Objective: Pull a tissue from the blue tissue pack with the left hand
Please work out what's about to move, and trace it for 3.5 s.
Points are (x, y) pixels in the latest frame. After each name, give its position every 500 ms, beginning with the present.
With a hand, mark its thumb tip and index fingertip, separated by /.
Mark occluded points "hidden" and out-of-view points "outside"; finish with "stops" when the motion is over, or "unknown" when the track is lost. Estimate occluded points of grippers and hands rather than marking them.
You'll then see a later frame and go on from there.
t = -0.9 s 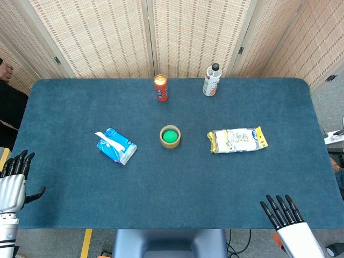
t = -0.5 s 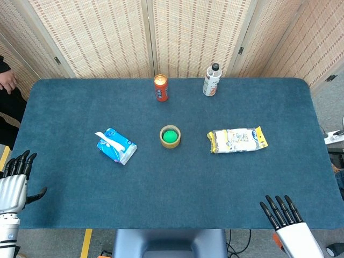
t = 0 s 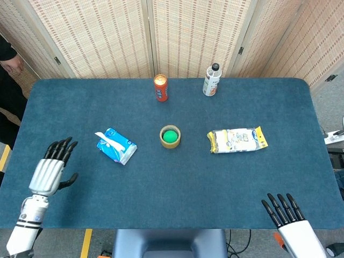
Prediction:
white tissue: (111, 142) (111, 142) (111, 142) (111, 142) (108, 140) (98, 131) (67, 154) (79, 185)
left robot hand: (77, 174)/(77, 142) (111, 162)/(118, 142) (117, 152)/(125, 135) (115, 146)/(119, 138) (111, 139)/(114, 132) (82, 117)/(84, 112) (47, 146)/(50, 140) (64, 182)/(60, 150)

